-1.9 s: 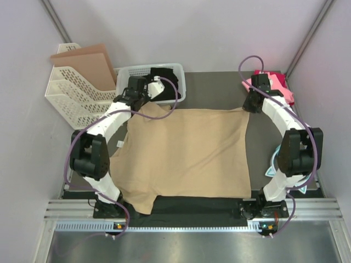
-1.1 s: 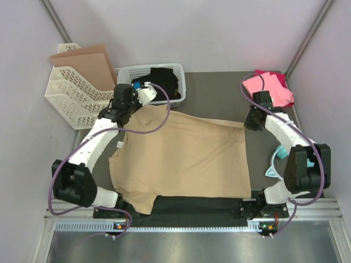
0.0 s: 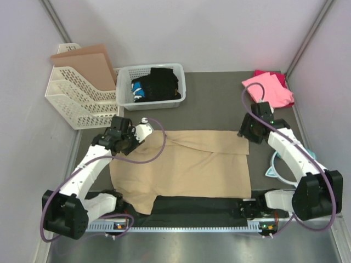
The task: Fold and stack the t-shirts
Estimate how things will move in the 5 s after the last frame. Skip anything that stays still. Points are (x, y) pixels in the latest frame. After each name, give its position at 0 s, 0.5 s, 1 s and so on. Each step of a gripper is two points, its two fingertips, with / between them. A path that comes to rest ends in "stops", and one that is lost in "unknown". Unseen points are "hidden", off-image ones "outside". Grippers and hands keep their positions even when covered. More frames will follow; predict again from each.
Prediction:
robot's left gripper: (129, 143)/(132, 148) (142, 136)/(151, 150) (147, 148)/(152, 159) (144, 147)/(148, 155) (146, 149)/(146, 150) (145, 148)/(147, 152) (146, 152)/(147, 154) (147, 154)/(147, 154) (148, 148)/(148, 148) (144, 147)/(144, 147) (138, 165)/(138, 165)
robot's right gripper: (239, 135)/(249, 139) (219, 136)/(225, 138) (217, 132)/(221, 133) (217, 134)/(222, 135) (218, 134)/(222, 135) stops

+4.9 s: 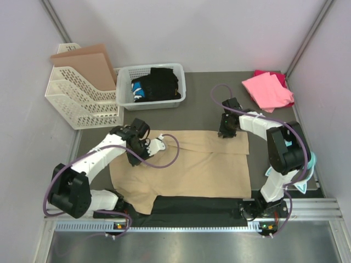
robot's left gripper: (138, 165)/(138, 165) (134, 177)/(134, 177) (141, 155)/(143, 160) (158, 163)/(159, 167) (164, 155)/(165, 159) (164, 156)/(165, 158) (164, 155)/(164, 155) (164, 163)/(164, 164) (164, 155)/(166, 161) (146, 143)/(149, 146) (146, 130)/(148, 132)

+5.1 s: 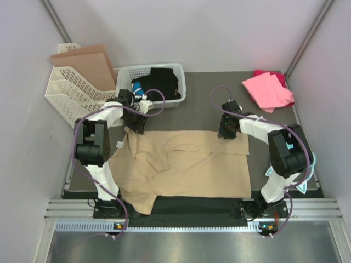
robot's left gripper: (141, 132)/(144, 133) (133, 134)/(135, 135) (112, 132)/(115, 134) (115, 125)/(118, 128) (139, 142)/(141, 144) (135, 134)/(137, 136) (131, 135)/(133, 137) (114, 136)/(116, 137) (111, 118)/(113, 121) (126, 167)/(127, 170) (120, 178)/(122, 186)
robot's right gripper: (219, 137)/(224, 138) (220, 137)/(224, 138) (220, 137)/(224, 138) (222, 136)/(226, 137) (223, 135)/(227, 136) (232, 131)/(236, 132) (233, 131)/(237, 132) (233, 131)/(237, 132) (232, 129)/(238, 131) (231, 127)/(241, 129) (230, 161)/(240, 162)

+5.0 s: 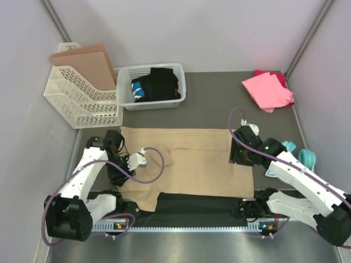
tan t-shirt: (181, 164) (181, 164) (181, 163) (182, 160) (182, 158) (182, 158) (182, 158) (182, 158) (183, 158) stops
robot's left gripper: (120, 178)/(122, 186) (128, 176)/(128, 184) (128, 177)/(128, 177) (133, 159)/(133, 159) (127, 146)/(129, 150) (123, 145)/(126, 154) (122, 175)/(122, 183) (121, 180)/(121, 185) (123, 177)/(123, 177) (126, 150)/(126, 150) (122, 149)/(122, 149)
robot's right gripper: (231, 160)/(240, 161) (228, 173)/(238, 175) (228, 174)/(238, 177) (228, 171)/(236, 172) (228, 167)/(238, 169) (231, 178)/(242, 180) (229, 184)/(241, 186) (227, 186)/(240, 188) (227, 186)/(239, 188) (228, 188)/(243, 190) (223, 191)/(237, 192)

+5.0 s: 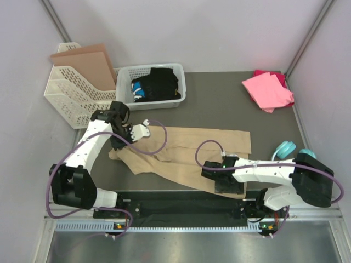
robot's left gripper: (122, 149)/(122, 149) (120, 150)/(120, 150) (119, 149)/(119, 149) (119, 144)/(119, 144) (124, 133)/(124, 133) stops
robot's right gripper: (223, 191)/(237, 192) (222, 191)/(228, 191) (225, 182)/(225, 182) (218, 178)/(227, 177) (214, 191)/(222, 187) (215, 193)/(220, 191) (220, 190)/(220, 190) (221, 184)/(222, 184) (212, 190)/(219, 185) (218, 193)/(225, 188) (226, 194)/(228, 192)

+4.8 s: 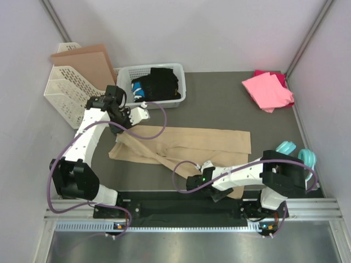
tan t-shirt: (185, 155) (185, 155) (185, 155) (184, 156) (183, 155) (182, 153) (180, 149) stops
robot's left gripper: (121, 133)/(121, 133) (121, 132)/(121, 132) (120, 137)/(120, 137) (109, 157)/(109, 157) (112, 150)/(112, 150) (120, 144)/(120, 144) (119, 133)/(119, 133) (120, 127)/(120, 127) (120, 116)/(122, 119) (124, 125)/(126, 129) (132, 146)/(133, 148)
robot's right gripper: (222, 195)/(229, 190) (228, 192)/(228, 192) (227, 189)/(227, 189) (233, 192)/(233, 192) (230, 188)/(230, 188) (231, 168)/(231, 168) (233, 153)/(233, 153) (238, 147)/(238, 147) (239, 145)/(249, 142) (211, 139)/(221, 138) (212, 144)/(216, 144)

